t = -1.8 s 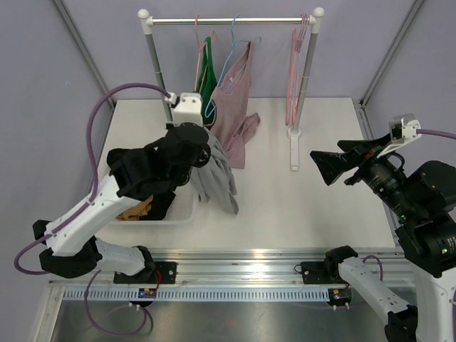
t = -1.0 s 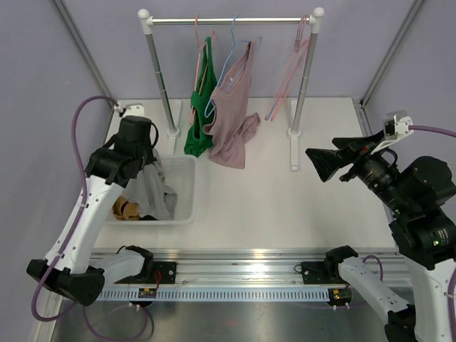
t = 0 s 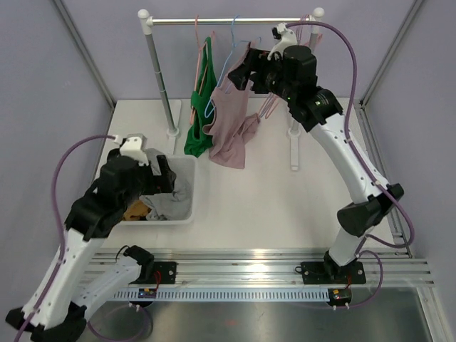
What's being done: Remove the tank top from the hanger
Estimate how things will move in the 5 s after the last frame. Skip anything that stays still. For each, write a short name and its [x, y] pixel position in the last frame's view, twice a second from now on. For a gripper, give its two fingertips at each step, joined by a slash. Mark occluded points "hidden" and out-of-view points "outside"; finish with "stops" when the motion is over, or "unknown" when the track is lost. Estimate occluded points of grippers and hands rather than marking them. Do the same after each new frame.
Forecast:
mauve tank top: [232, 114] [234, 117] [236, 119] [239, 114] [248, 102] [257, 133] [257, 174] [255, 180] [251, 185] [261, 197] [264, 207]
blue wire hanger: [232, 68] [235, 69] [238, 70] [246, 68] [259, 65] [264, 103] [269, 141] [268, 151] [272, 162] [276, 134] [277, 93]
robot's left gripper: [147, 175]/[175, 175] [146, 183]/[172, 183] [148, 182]/[174, 183] [150, 182]/[176, 183] [150, 182]/[176, 183] [161, 147]/[186, 150] [205, 132]/[223, 138] [219, 134]/[219, 134] [186, 138]/[186, 138] [208, 167]/[208, 167] [235, 217]/[235, 217]
robot's right gripper: [230, 76]/[250, 77] [218, 71]/[238, 70] [238, 80]/[240, 79] [245, 77]/[245, 77] [258, 70]/[258, 70] [271, 112]/[271, 112] [277, 162]/[277, 162] [276, 166]/[276, 166] [280, 186]/[280, 186] [290, 171]/[290, 171] [278, 123]/[278, 123]

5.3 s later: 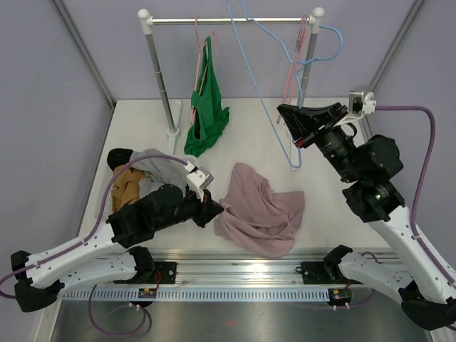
grey tank top: [162, 184] [162, 184] [162, 184] [162, 184] [162, 184] [162, 184] [162, 184] [162, 184] [163, 185] [166, 189] [168, 195]
mauve tank top: [260, 212] [257, 216] [256, 216] [256, 216] [256, 216] [256, 216] [256, 217] [242, 207] [206, 188] [147, 184] [148, 190]
blue wire hanger: [279, 75] [282, 98] [291, 66] [291, 68] [294, 68] [292, 69] [294, 69] [293, 69] [295, 68] [296, 69] [291, 69]
robot's left gripper: [222, 207]/[223, 208] [196, 194]/[215, 205] [178, 199]/[201, 212] [179, 200]/[203, 212] [194, 194]/[219, 205] [236, 198]/[258, 211] [250, 216]/[260, 223] [241, 197]/[241, 197] [189, 144]/[189, 144] [129, 133]/[129, 133] [162, 178]/[162, 178]
robot's right gripper: [281, 105]/[281, 105] [280, 112]/[280, 112] [286, 74]/[286, 74] [285, 81]/[285, 81] [281, 80]/[305, 81] [315, 121]/[345, 118] [306, 156]/[332, 147] [306, 158]/[331, 148] [306, 157]/[330, 146] [304, 156]/[328, 145] [289, 148]/[311, 137]

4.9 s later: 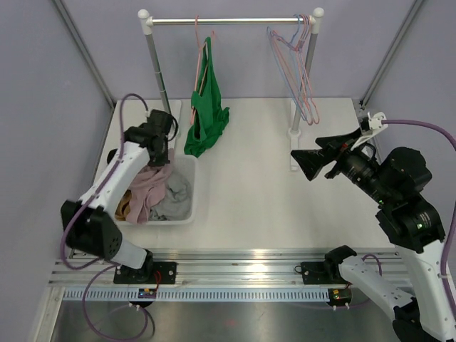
grey tank top: [167, 194] [168, 201] stops
green tank top: [206, 108] [206, 109] [206, 110] [206, 110] [206, 110] [206, 110] [205, 109] [206, 108] [213, 104] [219, 101] [238, 122]
pink wire hanger: [202, 71] [202, 71] [202, 71] [202, 71] [202, 71] [202, 71] [205, 70] [208, 69] [216, 65] [224, 60] [240, 78]
robot's left gripper: [156, 165]/[156, 165] [161, 188]/[167, 189] [150, 160]/[176, 156] [151, 150]/[178, 149] [139, 172]/[166, 172] [143, 176]/[170, 176] [146, 176]/[172, 177] [149, 176]/[175, 177] [150, 176]/[175, 178] [150, 176]/[175, 177] [150, 171]/[175, 172]
robot's right gripper: [293, 149]/[315, 138] [279, 145]/[299, 134] [276, 144]/[295, 134] [261, 128]/[278, 123] [212, 100]/[234, 99] [192, 78]/[210, 76] [207, 81]/[212, 80] [210, 78]/[213, 77] [212, 76]/[212, 76] [222, 56]/[222, 56] [242, 83]/[242, 83]

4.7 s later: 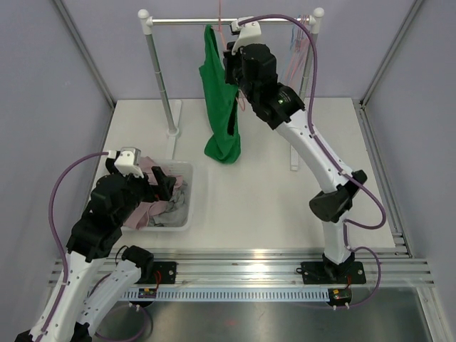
green tank top: [222, 100] [246, 133] [256, 163] [261, 180] [261, 182] [258, 182] [261, 193] [262, 206] [258, 216] [254, 217] [254, 217]
pink wire hanger: [227, 58] [247, 88] [259, 125] [265, 147] [265, 149] [264, 150] [272, 143] [274, 123] [267, 97] [272, 83] [278, 64]
robot's left gripper: [149, 176]/[175, 177] [151, 160]/[176, 160] [194, 127]/[216, 134] [227, 135]/[233, 138] [223, 132]/[233, 136] [222, 131]/[222, 131] [203, 138]/[203, 138] [239, 189]/[239, 189] [206, 193]/[222, 203] [176, 193]/[200, 205] [174, 195]/[198, 207]
robot's right gripper: [226, 60]/[226, 60] [252, 93]/[252, 93] [270, 149]/[270, 149] [276, 157]/[276, 157] [272, 159]/[272, 159] [273, 160]/[273, 160] [290, 187]/[290, 187] [282, 153]/[282, 153] [274, 115]/[274, 115] [272, 95]/[273, 95] [275, 73]/[275, 73]

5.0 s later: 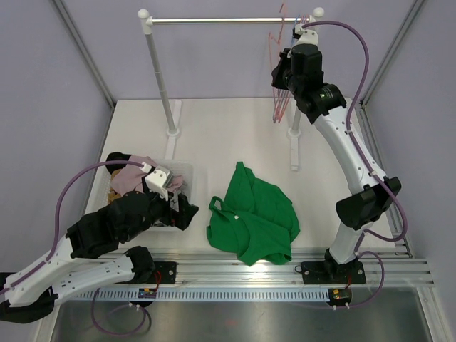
green tank top: [254, 217] [254, 217] [254, 217] [254, 217] [254, 217] [231, 195] [199, 171] [165, 183] [159, 197] [162, 196] [165, 195]
pink wire hanger: [278, 64] [284, 68] [287, 70] stops
robot's left gripper: [174, 195]/[198, 207] [174, 195]/[198, 207] [194, 192]/[218, 204] [242, 207]/[264, 223] [257, 226]/[263, 231] [245, 197]/[246, 198] [189, 149]/[189, 149] [150, 163]/[151, 163] [145, 174]/[145, 174] [162, 197]/[162, 197] [157, 175]/[177, 174]
robot's right gripper: [275, 73]/[275, 73] [282, 76]/[282, 76] [280, 73]/[300, 77] [313, 110]/[342, 111] [308, 146]/[334, 141] [313, 151]/[339, 144] [311, 150]/[337, 143] [307, 147]/[332, 140] [302, 146]/[325, 138] [295, 148]/[318, 140] [293, 151]/[315, 144]

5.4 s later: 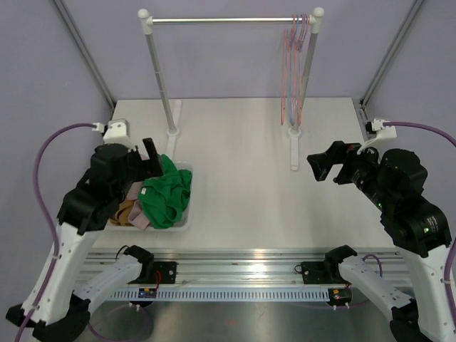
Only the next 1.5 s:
robot's left gripper: [130, 162]/[160, 157] [92, 184]/[125, 175] [90, 193]/[122, 184] [93, 192]/[125, 183]
robot's right gripper: [310, 156]/[336, 154] [330, 170]/[360, 173] [337, 174]/[368, 178] [337, 173]/[368, 177]

